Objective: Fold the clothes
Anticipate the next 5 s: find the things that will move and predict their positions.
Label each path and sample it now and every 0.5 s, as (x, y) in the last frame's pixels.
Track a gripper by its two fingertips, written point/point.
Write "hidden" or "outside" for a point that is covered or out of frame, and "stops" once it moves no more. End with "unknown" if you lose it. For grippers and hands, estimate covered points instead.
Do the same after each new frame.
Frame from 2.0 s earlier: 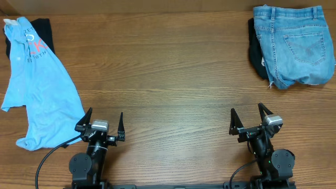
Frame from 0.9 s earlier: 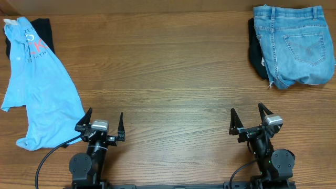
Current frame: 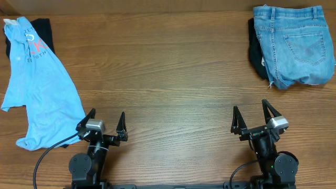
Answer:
light blue t-shirt: (43, 92) (43, 92) (43, 92) (43, 92) (43, 92) (43, 92) (68, 67) (59, 59) (84, 56) (138, 81) (169, 93)
black garment with white tag: (46, 80) (46, 80) (46, 80) (46, 80) (46, 80) (46, 80) (58, 81) (62, 79) stops
robot's left gripper: (95, 109)/(123, 112) (89, 107)/(118, 108) (102, 80)/(126, 81) (21, 46)/(50, 36) (13, 79)/(32, 69) (32, 77)/(33, 76) (34, 14)/(36, 13) (1, 22)/(5, 20) (134, 6)/(135, 6) (172, 47)/(179, 55) (136, 68)/(151, 73)
robot's right gripper: (235, 106)/(262, 100) (236, 89)/(263, 84) (205, 57)/(226, 58) (204, 61)/(225, 61) (201, 67)/(221, 68) (201, 63)/(220, 63) (202, 56)/(221, 56) (204, 56)/(224, 57) (224, 49)/(243, 54) (232, 58)/(252, 62) (232, 58)/(252, 61)

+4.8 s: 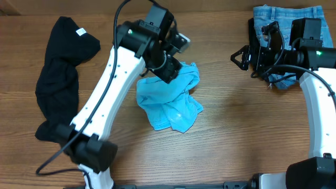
light blue t-shirt: (170, 97) (167, 88) (164, 78) (157, 66) (157, 66) (180, 67) (215, 71) (229, 73) (224, 71) (198, 85) (174, 91)
robot's left gripper: (163, 66)/(177, 76) (149, 78)/(159, 83) (147, 24)/(147, 24) (147, 20)/(147, 20) (147, 20)/(147, 20) (140, 15)/(151, 24) (142, 27)/(155, 35) (194, 43)/(205, 54) (190, 50)/(190, 50) (122, 7)/(122, 7) (87, 37)/(87, 37)
robot's right gripper: (231, 58)/(251, 62) (232, 57)/(252, 59) (232, 54)/(252, 56) (203, 52)/(220, 51) (167, 51)/(171, 51) (216, 32)/(216, 32) (263, 40)/(263, 40) (262, 48)/(262, 48) (263, 48)/(263, 48) (283, 49)/(283, 49) (305, 63)/(305, 63)

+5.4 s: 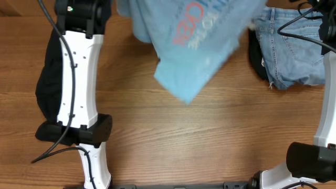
light blue t-shirt: (192, 33) (182, 61) (182, 61) (182, 61) (182, 61) (182, 61) (182, 62) (183, 62) (178, 65) (174, 69) (173, 71)
robot's left gripper: outside (112, 41)/(130, 46) (125, 55)/(140, 61) (115, 64)/(128, 64) (125, 62)/(127, 62) (119, 47)/(119, 47) (146, 70)/(146, 70) (142, 101)/(142, 101) (146, 125)/(146, 125) (156, 156)/(156, 156) (155, 158)/(155, 158)
robot's right gripper: outside (251, 51)/(269, 54) (250, 48)/(272, 51) (244, 51)/(264, 55) (244, 51)/(264, 54) (245, 55)/(265, 60) (259, 62)/(278, 72) (262, 68)/(280, 78) (258, 70)/(276, 78) (236, 70)/(250, 76) (241, 73)/(254, 77)

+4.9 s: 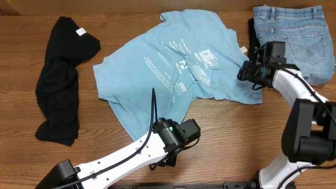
light blue t-shirt: (173, 71) (173, 71) (173, 71) (174, 71) (179, 77) (187, 86) (188, 94) (184, 99) (181, 101) stops
robot's left gripper: (155, 159)/(155, 159) (155, 158)/(155, 158) (156, 157)/(156, 157) (154, 152)/(154, 152) (121, 128)/(121, 128) (95, 129)/(95, 129) (89, 137)/(89, 137) (97, 138)/(97, 138) (101, 136)/(101, 135) (88, 133)/(109, 121) (99, 77)/(126, 73)
robot's right gripper: (240, 72)/(253, 77) (248, 71)/(261, 75) (252, 76)/(256, 77) (258, 78)/(258, 78) (298, 75)/(298, 75) (311, 89)/(311, 89) (283, 74)/(283, 74) (264, 77)/(264, 77) (255, 73)/(255, 73) (246, 68)/(262, 72) (240, 42)/(259, 43)

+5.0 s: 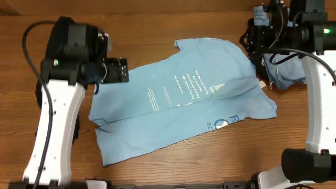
light blue t-shirt: (180, 102) (180, 102) (180, 102) (180, 102) (180, 102) (172, 97) (164, 92) stops
robot's left gripper: (99, 74)/(127, 71) (86, 65)/(112, 59) (105, 75)/(126, 70) (87, 82)/(108, 80) (100, 85)/(107, 84) (96, 82)/(96, 82) (83, 68)/(83, 68) (88, 66)/(88, 66) (88, 66)/(89, 66) (88, 65)/(88, 65) (87, 69)/(87, 69)
robot's right gripper: (241, 40)/(260, 41) (242, 43)/(266, 44) (242, 45)/(266, 46) (242, 46)/(266, 47) (242, 46)/(266, 47) (243, 36)/(266, 36) (228, 21)/(250, 20) (199, 36)/(217, 33) (196, 44)/(209, 40) (206, 44)/(206, 44) (219, 38)/(219, 38)

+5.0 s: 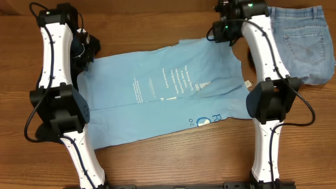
light blue t-shirt: (165, 91) (165, 95) (172, 95) (177, 93) (179, 88) (180, 91) (180, 97) (180, 102) stops
robot's left gripper: (87, 69)/(87, 69) (84, 72)/(84, 72) (78, 81)/(78, 81) (86, 87)/(86, 87) (85, 79)/(85, 79) (91, 86)/(91, 86) (100, 112)/(107, 111) (92, 114)/(108, 112) (101, 99)/(117, 96) (92, 113)/(106, 109) (92, 120)/(104, 116)
robot's right gripper: (219, 38)/(219, 38) (236, 49)/(236, 49) (244, 43)/(244, 43) (242, 28)/(242, 28) (248, 29)/(248, 29) (241, 61)/(241, 61) (244, 77)/(246, 77) (242, 77)/(253, 80) (231, 71)/(244, 73) (227, 72)/(242, 74) (226, 71)/(242, 73)

